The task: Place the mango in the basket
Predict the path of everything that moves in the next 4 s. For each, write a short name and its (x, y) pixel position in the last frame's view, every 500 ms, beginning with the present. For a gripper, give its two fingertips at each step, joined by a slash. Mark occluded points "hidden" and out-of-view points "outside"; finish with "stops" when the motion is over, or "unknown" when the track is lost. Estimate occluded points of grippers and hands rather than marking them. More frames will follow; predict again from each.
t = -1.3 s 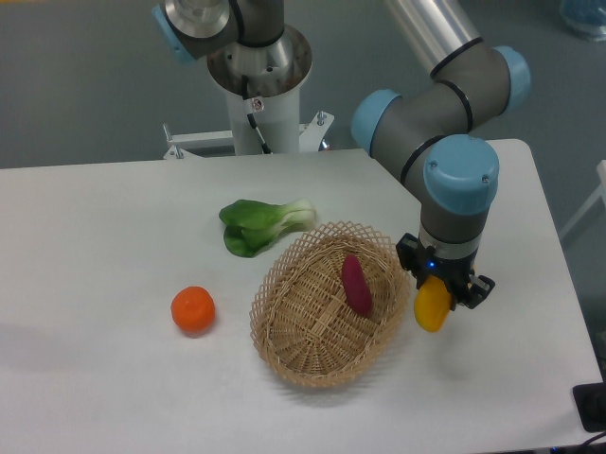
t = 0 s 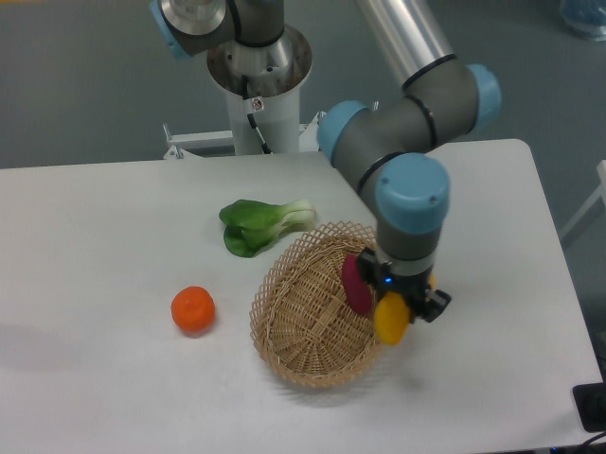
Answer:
yellow mango: (403, 306) (365, 304) (328, 302) (317, 303) (318, 312) stops
gripper: (415, 315)/(389, 300) (347, 314)/(325, 298) (327, 314)/(305, 299) (323, 315)/(300, 299) (320, 327)/(283, 303) (329, 327)/(285, 302) (376, 325)/(328, 299) (416, 317)/(367, 287) (451, 315)/(400, 285)

